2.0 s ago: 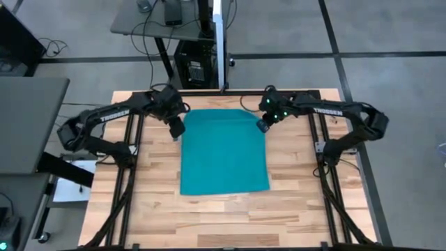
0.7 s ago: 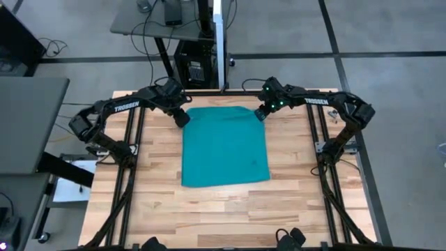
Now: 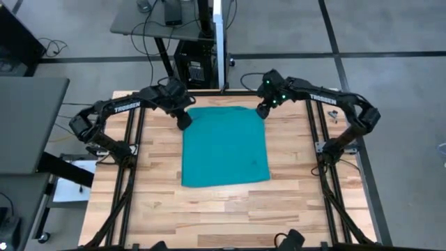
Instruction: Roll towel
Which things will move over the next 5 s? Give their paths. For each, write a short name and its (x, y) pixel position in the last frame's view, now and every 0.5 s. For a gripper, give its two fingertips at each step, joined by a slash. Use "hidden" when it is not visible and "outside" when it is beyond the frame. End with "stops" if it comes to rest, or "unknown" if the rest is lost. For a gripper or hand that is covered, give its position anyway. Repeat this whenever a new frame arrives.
robot's left gripper: (188, 116)/(190, 119) (191, 114)/(193, 118) (193, 115)/(195, 119) (193, 116)/(194, 120) (194, 112)/(194, 112) stops
robot's right gripper: (256, 110)/(262, 104) (258, 110)/(263, 104) (258, 110)/(263, 104) (257, 109)/(262, 104) (258, 109)/(262, 104) (258, 111)/(261, 106) (256, 114)/(259, 110) (258, 113)/(258, 113) (263, 109)/(266, 108) (256, 117)/(260, 115) (254, 115)/(257, 115)

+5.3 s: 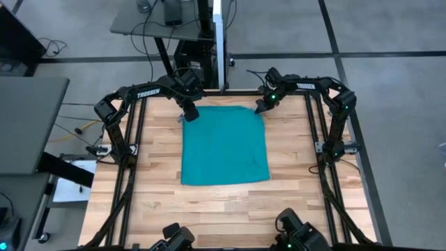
robot's left gripper: (193, 110)/(193, 110) (193, 110)/(193, 110) (193, 109)/(193, 109) (189, 102)/(189, 102) (187, 99)/(188, 101) (190, 121)/(191, 124) (188, 159)/(188, 162) (180, 168)/(181, 171) (191, 160)/(193, 163) (189, 173)/(191, 176) (187, 163)/(190, 166)
robot's right gripper: (254, 113)/(256, 113) (255, 114)/(257, 114) (257, 115)/(257, 115) (258, 104)/(258, 104) (257, 102)/(259, 101) (255, 116)/(257, 114) (251, 158)/(253, 156) (257, 162)/(260, 159) (248, 139)/(250, 136) (247, 122)/(250, 119) (256, 136)/(259, 132)

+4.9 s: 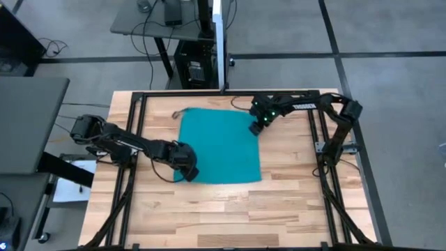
teal towel: (219, 146) (217, 147) (217, 147) (219, 152) (220, 157) (221, 159) (221, 161) (220, 163) stops
robot's left gripper: (187, 166)/(190, 168) (183, 158)/(185, 161) (215, 171)/(217, 173) (221, 193)/(222, 196) (207, 191)/(209, 194) (176, 172)/(179, 175) (171, 167)/(173, 171) (177, 156)/(179, 159) (204, 180)/(206, 182) (205, 207)/(207, 209) (189, 188)/(191, 191)
robot's right gripper: (253, 131)/(256, 128) (256, 146)/(259, 141) (252, 134)/(255, 130) (257, 133)/(259, 129) (258, 131)/(261, 127) (253, 146)/(256, 142) (254, 164)/(258, 160) (251, 172)/(255, 167) (245, 152)/(247, 147) (257, 149)/(258, 145) (257, 150)/(259, 146)

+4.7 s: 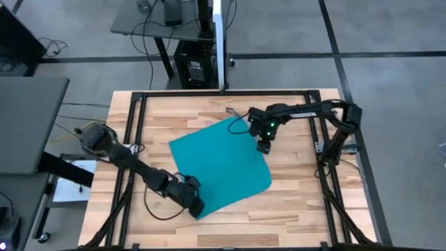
robot's left gripper: (200, 204)/(202, 207) (176, 167)/(179, 170) (174, 153)/(176, 156) (172, 143)/(174, 146) (179, 143)/(181, 146) (186, 178)/(188, 181) (182, 188)/(183, 191) (179, 189)/(180, 192) (183, 190)/(184, 193) (189, 184)/(188, 188) (199, 194)/(196, 202)
robot's right gripper: (261, 150)/(262, 145) (258, 164)/(260, 160) (256, 183)/(259, 178) (251, 197)/(255, 193) (249, 187)/(252, 183) (247, 156)/(251, 152) (249, 155)/(252, 151) (249, 156)/(253, 152) (246, 158)/(249, 154) (249, 183)/(249, 173) (257, 217)/(256, 203)

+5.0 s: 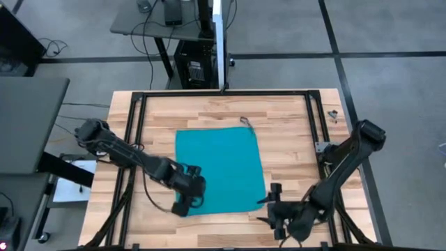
teal towel: (219, 172) (219, 172) (219, 172) (219, 172) (219, 172) (219, 172) (219, 172) (221, 178) (225, 194) stops
robot's left gripper: (199, 194)/(196, 202) (197, 221)/(197, 231) (196, 218)/(196, 228) (193, 208)/(194, 217) (192, 205)/(193, 213) (192, 205)/(193, 213) (192, 204)/(193, 209) (192, 212)/(192, 212) (194, 236)/(194, 236) (193, 240)/(193, 240) (195, 221)/(195, 221)
robot's right gripper: (257, 217)/(256, 203) (255, 218)/(253, 207) (249, 209)/(249, 198) (248, 209)/(248, 198) (246, 204)/(246, 194) (247, 205)/(247, 195) (248, 205)/(247, 197) (251, 206)/(251, 205) (262, 229)/(262, 229) (266, 232)/(266, 232) (265, 219)/(265, 219)

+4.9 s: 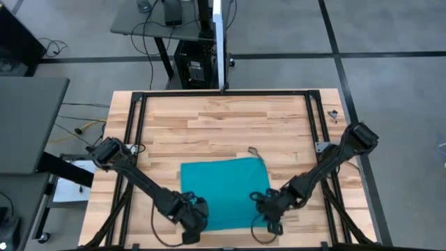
robot's left gripper: (195, 223)/(195, 223) (198, 214)/(198, 214) (198, 211)/(198, 211) (194, 201)/(195, 205) (197, 210)/(198, 214) (196, 212)/(197, 216) (192, 212)/(193, 217) (194, 215)/(195, 220) (206, 203)/(207, 210) (196, 223)/(196, 234) (193, 227)/(194, 237)
robot's right gripper: (266, 222)/(266, 222) (264, 211)/(264, 211) (263, 208)/(263, 207) (263, 199)/(264, 193) (263, 210)/(263, 204) (256, 208)/(256, 208) (258, 207)/(258, 207) (268, 213)/(268, 213) (264, 210)/(264, 205) (271, 228)/(267, 213) (269, 227)/(267, 213)

